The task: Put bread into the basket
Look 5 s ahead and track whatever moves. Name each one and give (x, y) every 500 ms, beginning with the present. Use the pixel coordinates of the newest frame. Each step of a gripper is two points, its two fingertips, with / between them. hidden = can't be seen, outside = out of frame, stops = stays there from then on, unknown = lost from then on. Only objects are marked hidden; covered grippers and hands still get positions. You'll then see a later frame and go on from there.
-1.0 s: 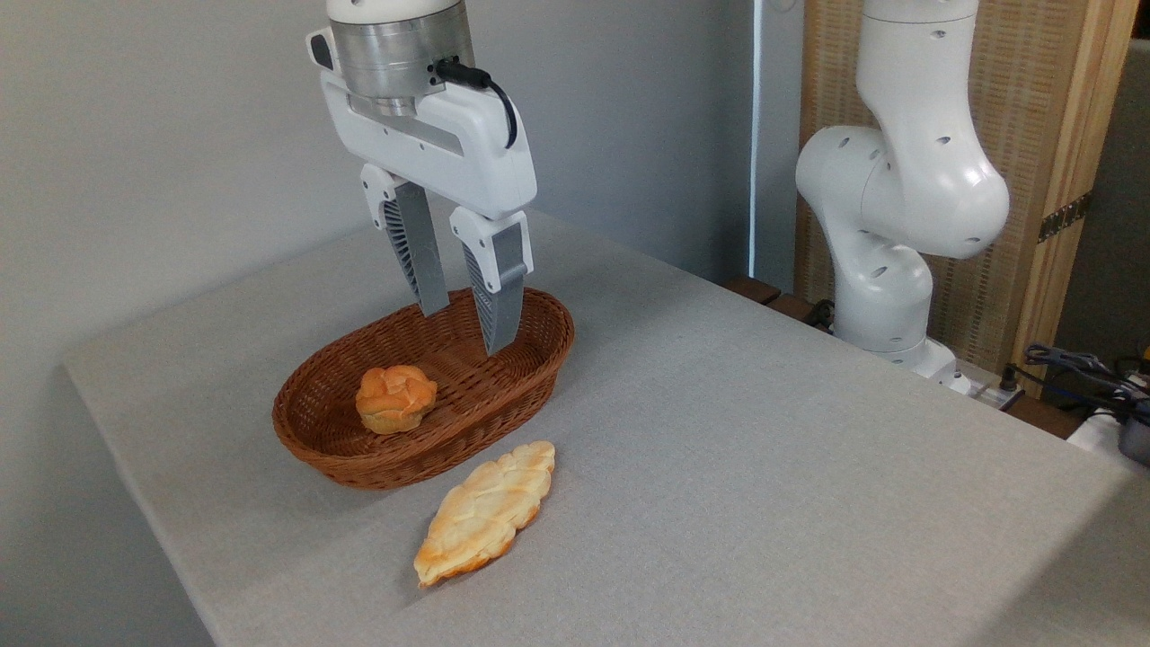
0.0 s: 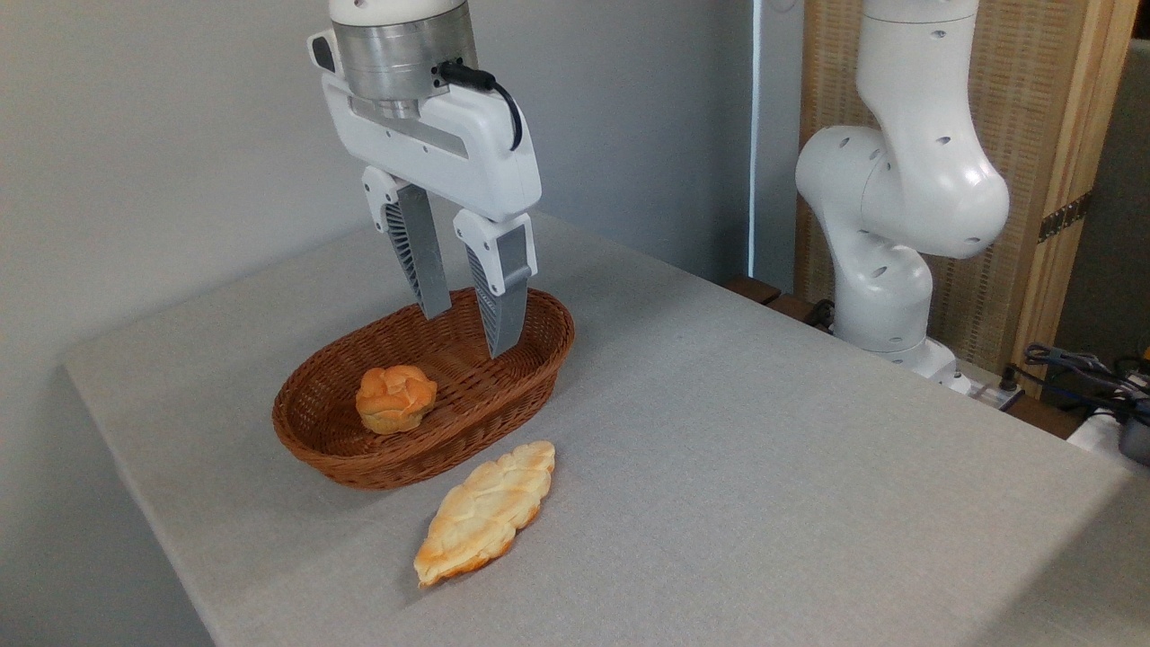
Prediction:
flat leaf-shaped bread: (485, 514) (485, 514) (485, 514) (486, 515) (496, 519) (502, 515) (501, 514) (510, 514) (512, 477) (509, 383) (449, 288)
robot gripper: (437, 316)/(500, 354) (425, 375)/(495, 414) (423, 484)/(496, 523) (410, 527)/(484, 567) (428, 536)/(497, 575) (445, 535)/(511, 575) (458, 523)/(523, 572) (472, 523)/(526, 565) (475, 484)/(520, 522) (467, 386)/(505, 422) (419, 298)/(447, 325)

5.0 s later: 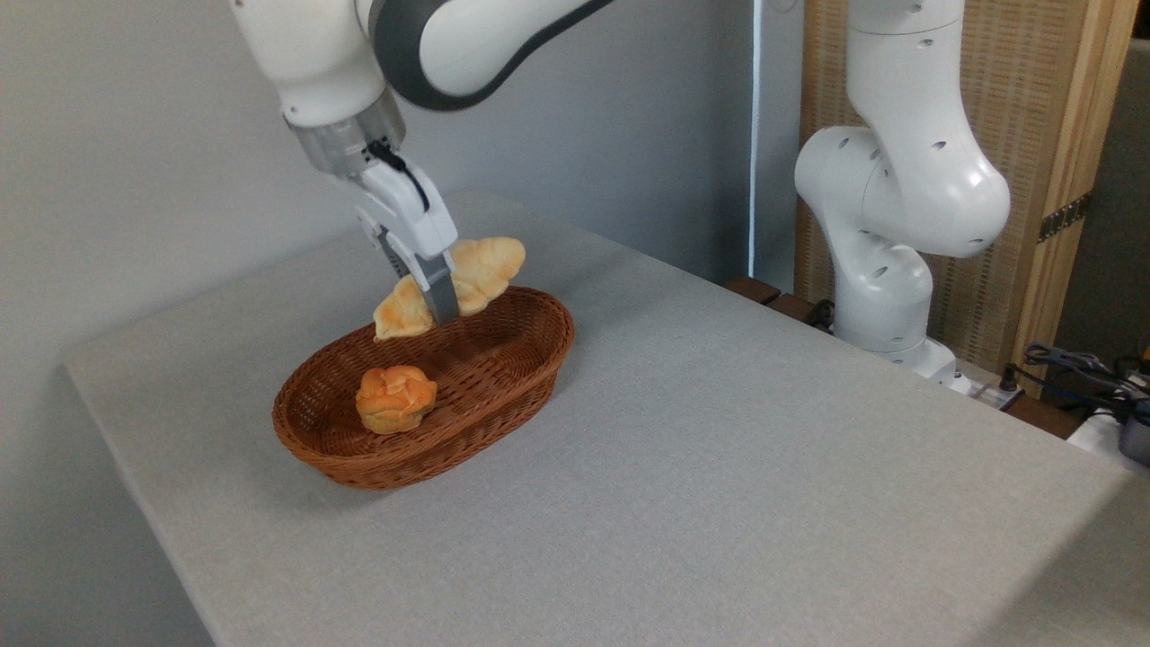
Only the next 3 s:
flat leaf-shaped bread: (449, 288) (442, 307) (445, 330) (447, 352) (449, 370) stops
robot gripper: (419, 298)/(447, 325) (410, 316)/(442, 347) (424, 311)/(467, 346) (438, 305)/(492, 344) (446, 299)/(509, 342) (433, 295)/(493, 338) (419, 291)/(477, 334)

